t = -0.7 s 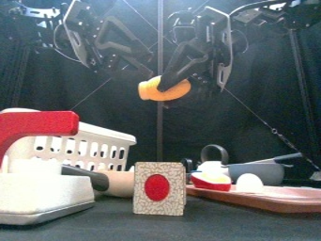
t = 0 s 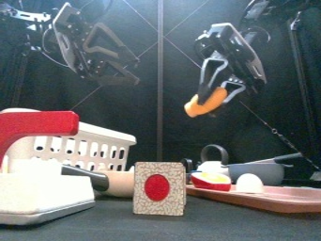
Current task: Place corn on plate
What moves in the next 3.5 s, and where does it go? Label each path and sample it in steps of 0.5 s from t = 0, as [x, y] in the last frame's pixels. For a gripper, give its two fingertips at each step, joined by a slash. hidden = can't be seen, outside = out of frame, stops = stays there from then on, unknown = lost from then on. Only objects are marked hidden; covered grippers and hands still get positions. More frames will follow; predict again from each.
yellow toy corn: [206, 102] [231, 113] [257, 123] [275, 150] [280, 174] [273, 180] [262, 181] [253, 180]
right gripper: [200, 103]/[211, 114] [220, 116]/[237, 128] [240, 129]/[263, 141] [253, 161]/[284, 170] [253, 182]/[297, 188] [244, 180]/[294, 186] [232, 175]/[283, 181] [229, 101]/[268, 117]

